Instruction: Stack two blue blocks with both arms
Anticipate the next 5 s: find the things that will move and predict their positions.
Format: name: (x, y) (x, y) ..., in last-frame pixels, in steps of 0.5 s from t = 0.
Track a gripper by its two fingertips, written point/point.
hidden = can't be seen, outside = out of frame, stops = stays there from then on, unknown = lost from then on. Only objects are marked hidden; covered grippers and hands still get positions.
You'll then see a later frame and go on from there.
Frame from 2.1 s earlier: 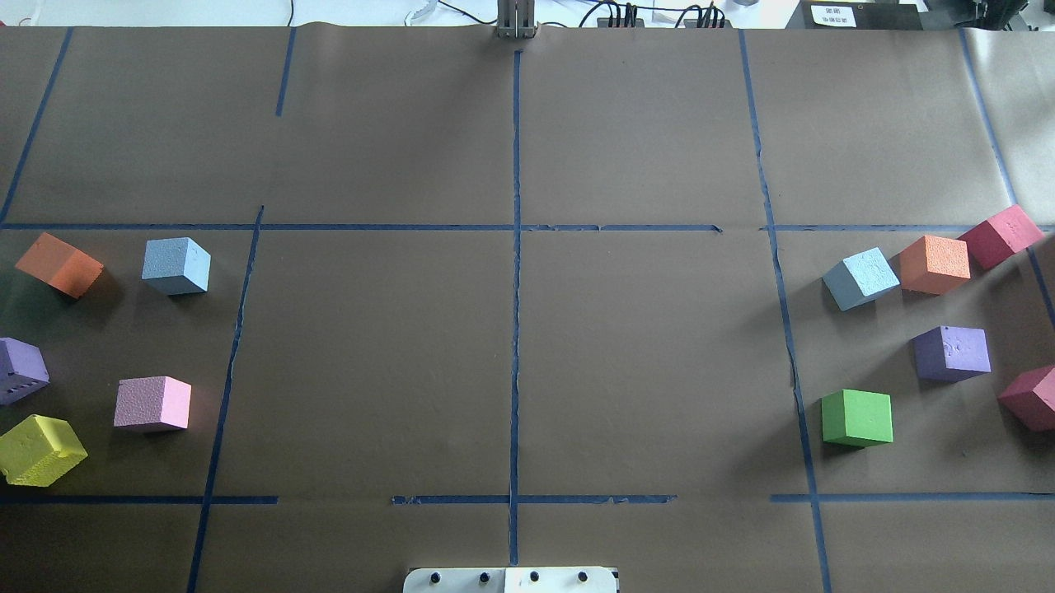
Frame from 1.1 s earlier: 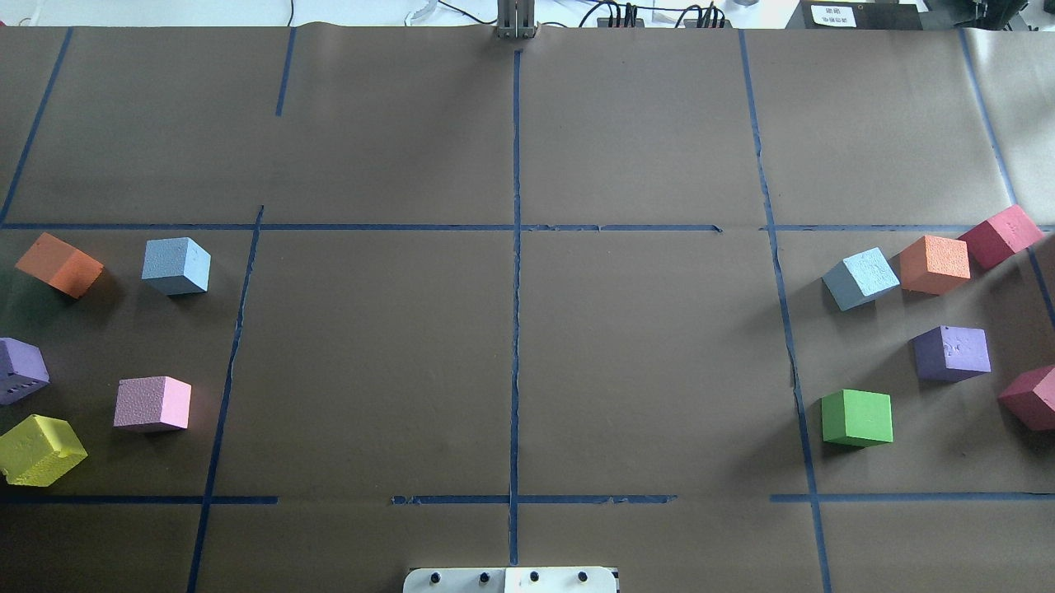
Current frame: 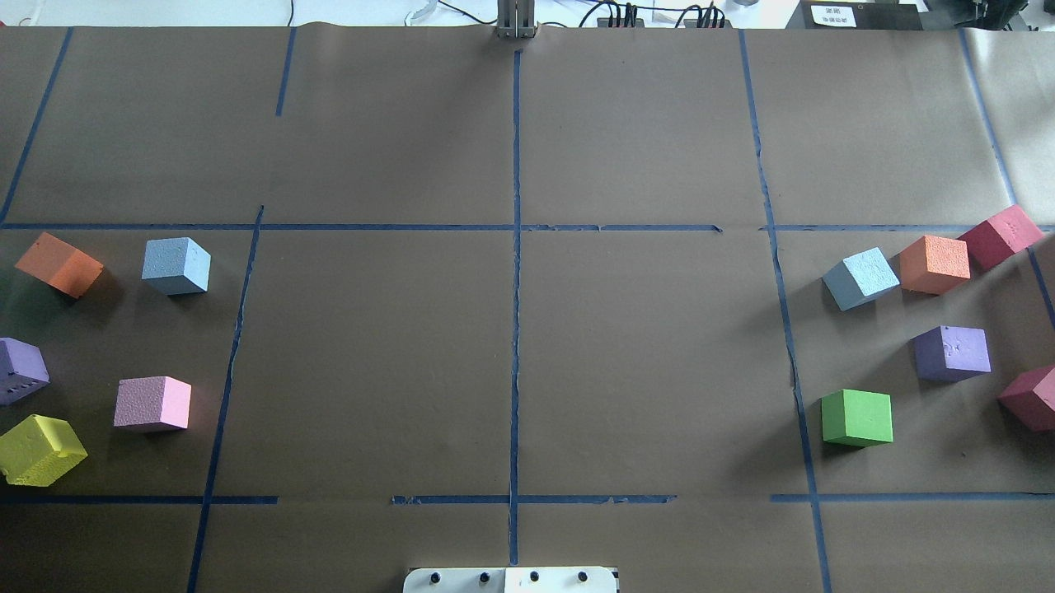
light blue block: (860, 278) (860, 278) (860, 278) (860, 278) (860, 278) (860, 278) (860, 278) (856, 278) (821, 254) (704, 245) (602, 261)
robot's right gripper: outside (1021, 218)/outside (933, 236)/(992, 224) (879, 252)/(937, 237) (845, 257)/(899, 241) (830, 276)/(882, 258) (837, 288)/(888, 270) (837, 282)/(869, 271) (792, 245)/(826, 235) (635, 243)/(671, 241) (514, 277)/(550, 275)

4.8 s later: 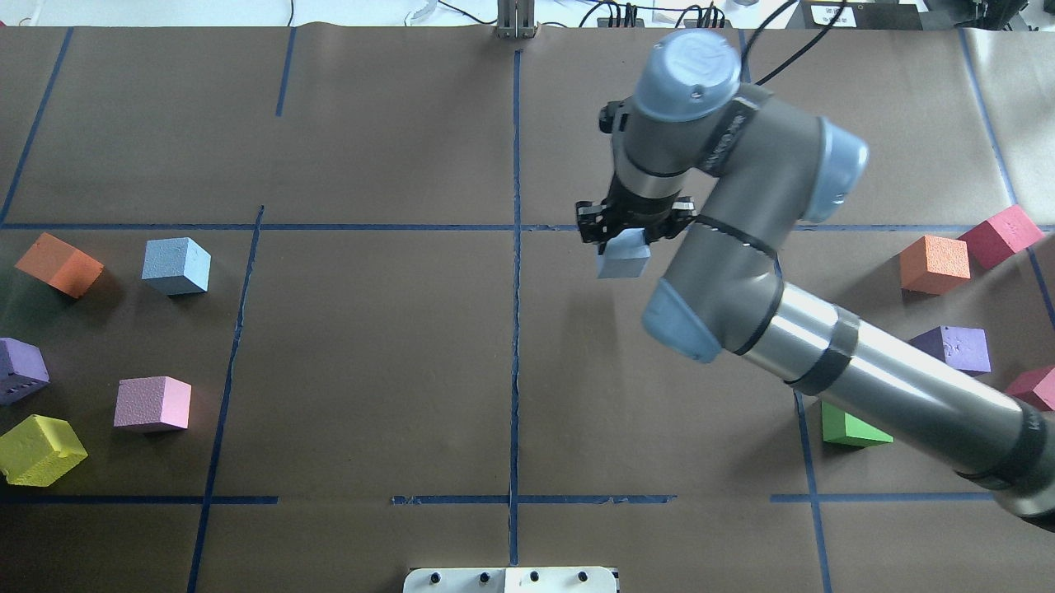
light blue block: (623, 252) (579, 271) (534, 290) (510, 299) stops
robot's left gripper: outside outside outside outside outside outside outside outside/(19, 217) (54, 238)/(122, 241) (122, 262)/(183, 262) (147, 270)/(207, 270)
robot's right gripper: (555, 262)/(592, 260) (504, 293)/(540, 291) (500, 298)/(535, 296) (498, 297)/(534, 296) (480, 292)/(539, 292) (478, 264)/(542, 266) (568, 205)/(641, 208) (744, 149)/(819, 144) (858, 130)/(931, 118) (922, 128)/(994, 112) (938, 131)/(1009, 114)

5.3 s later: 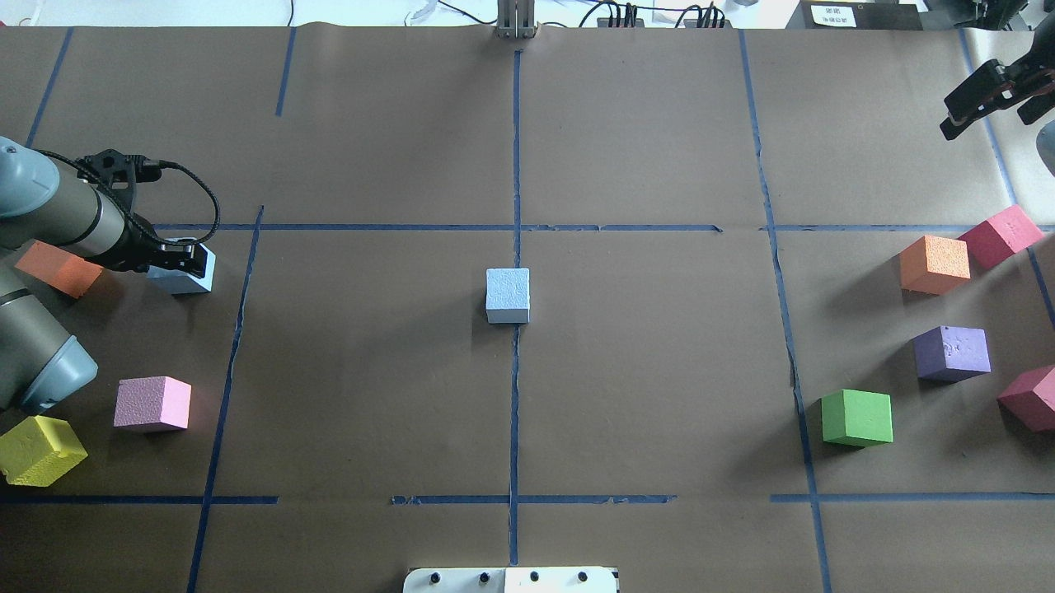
light blue block: (181, 267) (196, 264) (266, 226) (365, 211) (439, 226) (487, 251) (499, 265) (509, 278) stops
robot's left gripper: (157, 272)/(209, 272) (177, 271)/(213, 271) (246, 229)/(285, 227) (342, 211)/(383, 207) (433, 223)/(474, 219) (470, 254)/(510, 252) (484, 267)/(523, 266) (492, 277)/(530, 277) (491, 281)/(528, 280) (489, 282)/(527, 281) (473, 278)/(538, 277)
robot's right gripper: (947, 134)/(1018, 119) (989, 156)/outside outside outside stops

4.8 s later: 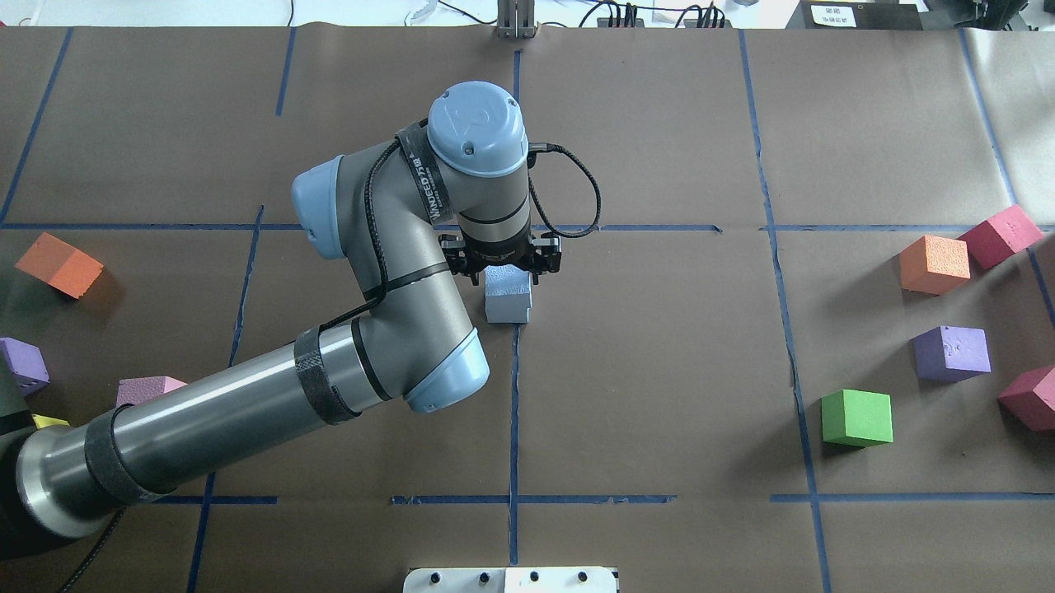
robot's left gripper: (483, 281)/(531, 281) (475, 277)/(540, 276) (465, 260)/(536, 257) (348, 210)/(424, 212) (101, 147)/(176, 167) outside outside outside outside outside outside

